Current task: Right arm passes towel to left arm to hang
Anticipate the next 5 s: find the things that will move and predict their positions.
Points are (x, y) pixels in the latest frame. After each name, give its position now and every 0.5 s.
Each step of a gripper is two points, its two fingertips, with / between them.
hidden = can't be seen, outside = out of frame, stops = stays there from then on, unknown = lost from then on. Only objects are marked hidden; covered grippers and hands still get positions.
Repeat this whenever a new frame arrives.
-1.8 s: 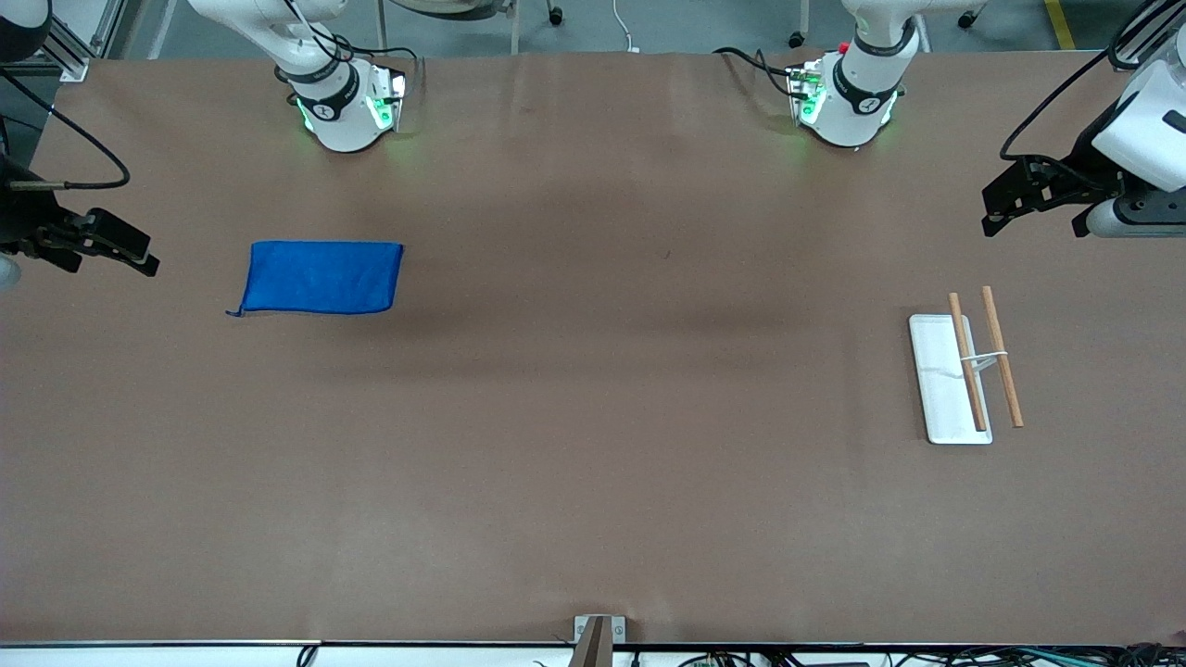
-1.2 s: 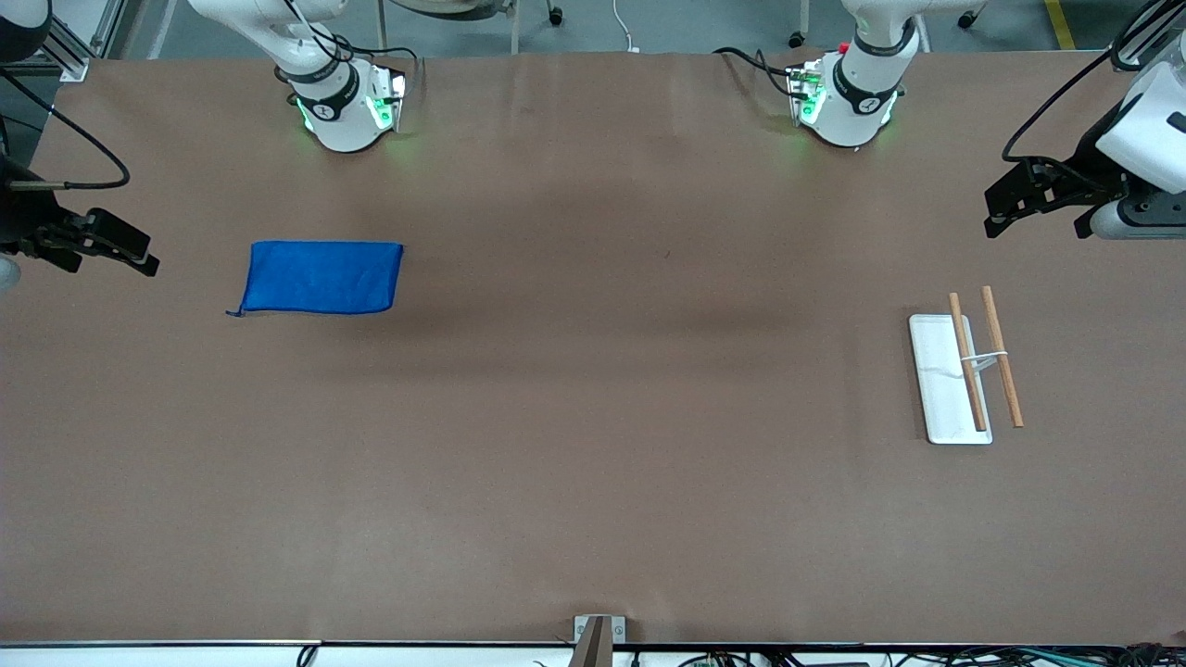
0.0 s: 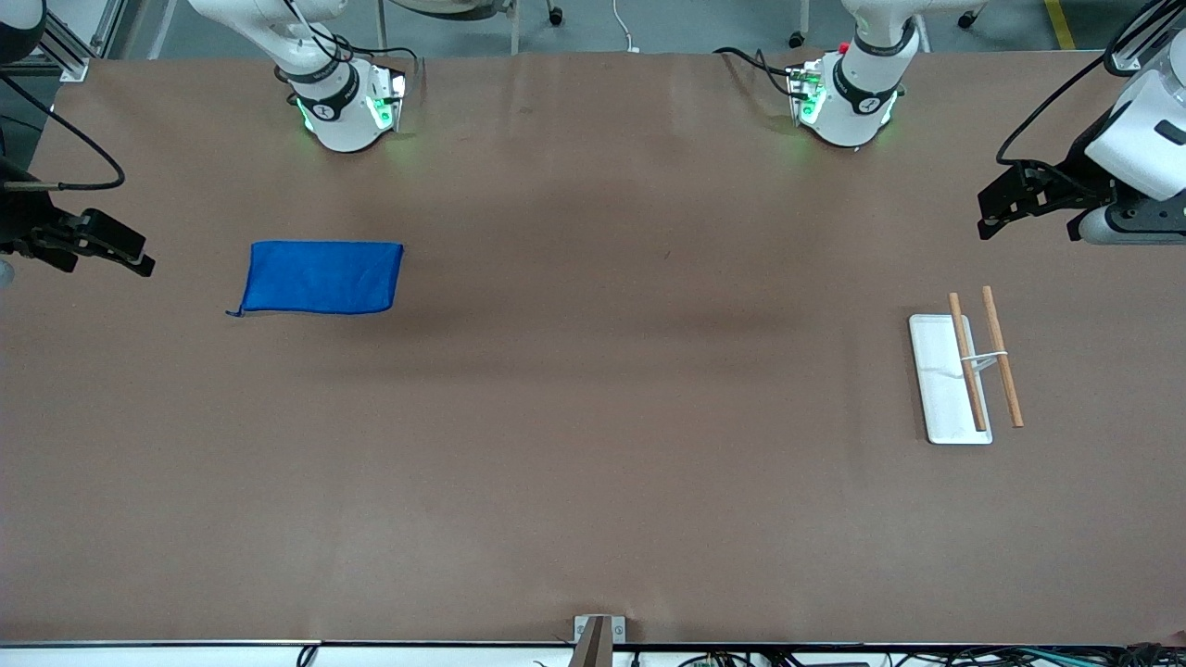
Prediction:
blue towel: (322, 276) (322, 276) (322, 276) (322, 276) (322, 276) (322, 276) (322, 276) (323, 278) (325, 281) (330, 294) (336, 306)
robot's right gripper: (79, 266)/(150, 270) (104, 273)/(170, 278) (171, 299)/(225, 305) (227, 304)/(275, 307) (265, 299)/(307, 300) (280, 285)/(318, 286) (292, 277)/(324, 278) (309, 280)/(315, 280) (313, 277)/(315, 277) (309, 287)/(310, 287) (312, 291)/(314, 290)

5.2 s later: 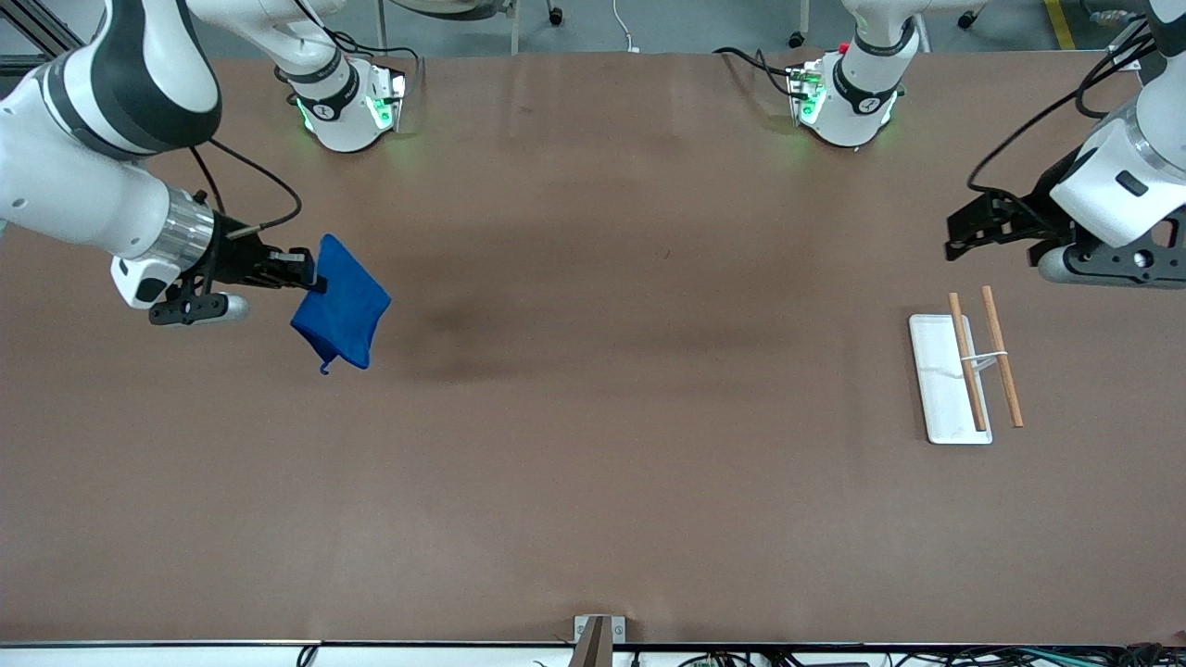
blue towel: (341, 306) (419, 272) (480, 231) (540, 196) (582, 193) (599, 201) (596, 200) (595, 200) (595, 200) (597, 204) (597, 212)
robot's left gripper: (948, 253)/(1023, 259) (844, 247)/(882, 276) (754, 276)/(747, 316) (660, 258)/(636, 296) (590, 232)/(566, 264) (618, 244)/(600, 271) (646, 256)/(633, 279) (639, 253)/(625, 276) (620, 243)/(608, 260) (614, 243)/(612, 245) (626, 246)/(624, 248)
robot's right gripper: (324, 287)/(326, 286) (402, 258)/(403, 257) (470, 205)/(470, 204) (529, 159)/(529, 158) (593, 159)/(593, 157) (597, 163)/(597, 162) stops

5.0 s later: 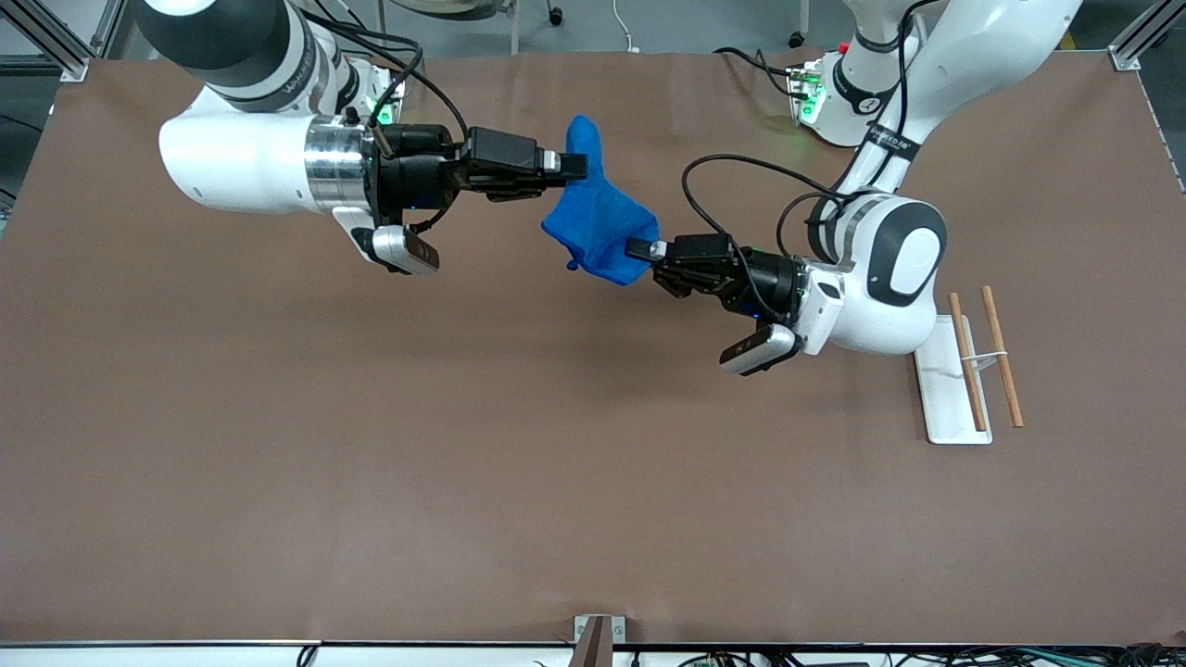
blue towel: (597, 213) (649, 301) (664, 325) (768, 344) (803, 353) (817, 357) (871, 356) (933, 354) (956, 346) (971, 338) (993, 342)
robot's left gripper: (626, 247)/(625, 248) (660, 261)/(659, 263) (694, 296)/(694, 296) (769, 322)/(771, 322) (821, 342)/(823, 340) (834, 343)/(836, 342) (878, 338)/(880, 337) (957, 340)/(959, 339) (984, 330)/(987, 329) (1027, 317)/(1030, 316) (1072, 328)/(1074, 327)
robot's right gripper: (592, 173)/(592, 164) (529, 231)/(541, 206) (411, 310)/(439, 298) (233, 349)/(282, 351) (153, 323)/(211, 329) (120, 273)/(185, 272) (55, 250)/(130, 250) (81, 256)/(152, 255) stops

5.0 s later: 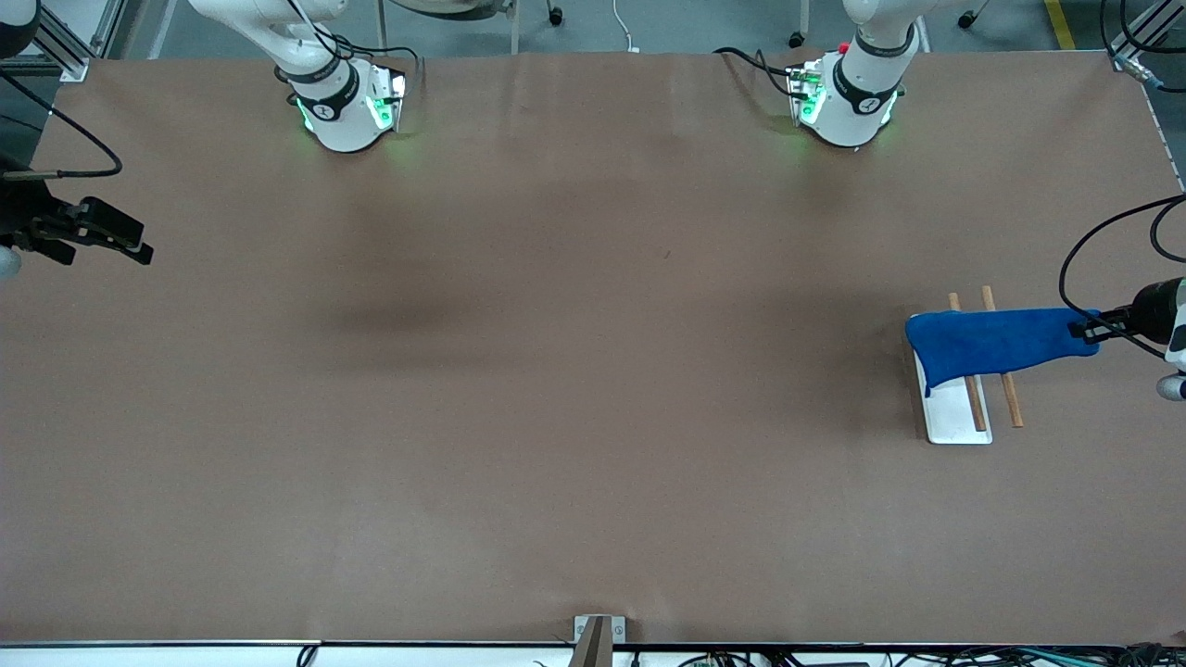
blue towel: (995, 343) (998, 352) (1006, 362) (1006, 363) (1007, 363) (1002, 363) (966, 365) stops
robot's left gripper: (1073, 330)/(1075, 329) (1078, 351)/(1080, 351) (1091, 358)/(1093, 357) (1112, 356)/(1115, 355) (1114, 357)/(1118, 356) (1093, 369)/(1122, 367) (1105, 368)/(1172, 366) (1089, 344)/(1169, 346) (1052, 258)/(1131, 254) (1024, 213)/(1102, 208) (998, 193)/(1076, 187)

